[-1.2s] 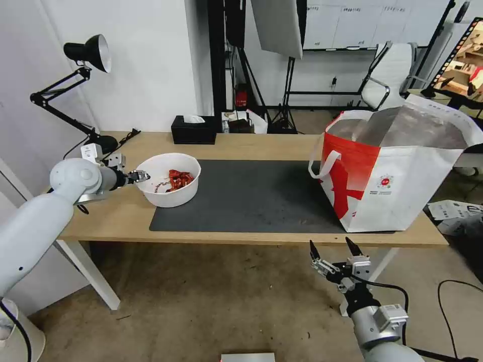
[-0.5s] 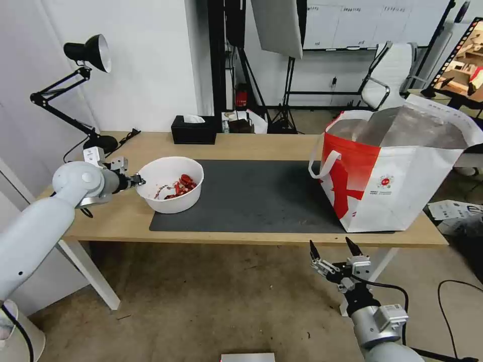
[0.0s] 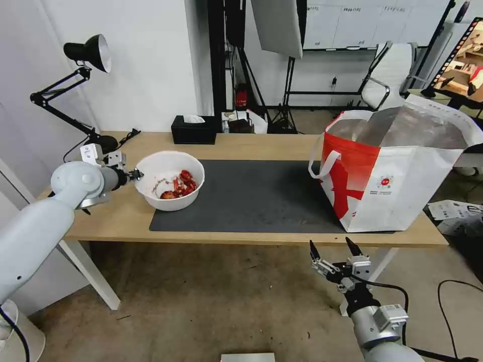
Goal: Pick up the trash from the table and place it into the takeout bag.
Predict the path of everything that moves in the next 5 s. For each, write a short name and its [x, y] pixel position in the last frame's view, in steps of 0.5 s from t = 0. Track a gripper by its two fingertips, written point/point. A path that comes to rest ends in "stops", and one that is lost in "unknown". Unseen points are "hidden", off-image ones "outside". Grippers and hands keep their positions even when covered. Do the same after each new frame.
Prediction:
white bowl with crayfish shells: [170, 180] [163, 154] [226, 108] [310, 71] [358, 78] [383, 90] [386, 118] [380, 150] [362, 167] hidden hidden
robot's left gripper: [142, 173]/[142, 173] [130, 141]/[130, 141] [197, 96]/[198, 96] [284, 55]/[285, 55] [338, 56]/[338, 56] [351, 64]/[351, 64] [357, 99]/[357, 99] [351, 129]/[351, 129] [347, 137]/[359, 142] [347, 95]/[382, 109] [273, 72]/[311, 88]

